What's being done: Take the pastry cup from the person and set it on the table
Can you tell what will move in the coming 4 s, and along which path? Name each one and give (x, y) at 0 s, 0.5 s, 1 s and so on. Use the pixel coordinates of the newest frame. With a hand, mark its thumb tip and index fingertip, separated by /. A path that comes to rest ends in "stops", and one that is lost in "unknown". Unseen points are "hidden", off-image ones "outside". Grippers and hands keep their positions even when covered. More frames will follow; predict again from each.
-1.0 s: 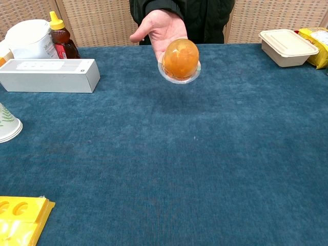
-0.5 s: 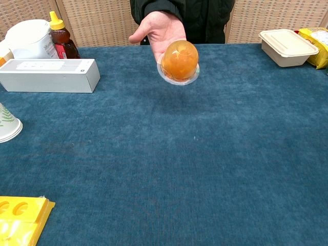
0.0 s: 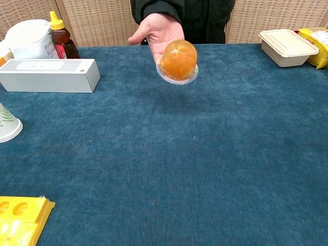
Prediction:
orange jelly pastry cup: (178, 62) (182, 60) (183, 53) (190, 53) (203, 43) (256, 53) (237, 104) (231, 115) (230, 116)
human hand on the left: (129, 42)/(167, 75) (132, 40)/(171, 74) (132, 35)/(172, 68) (137, 32)/(177, 68) (143, 31)/(188, 63) (111, 28)/(150, 63) (103, 26)/(140, 60) (98, 29)/(133, 63) (94, 33)/(127, 67)
right robot hand: outside (226, 61)/(229, 7) (200, 71)/(184, 25) (185, 69)/(173, 44) (198, 58)/(187, 31) (251, 71)/(236, 41) (237, 114)/(217, 84) (264, 109)/(235, 62) (306, 95)/(274, 40)

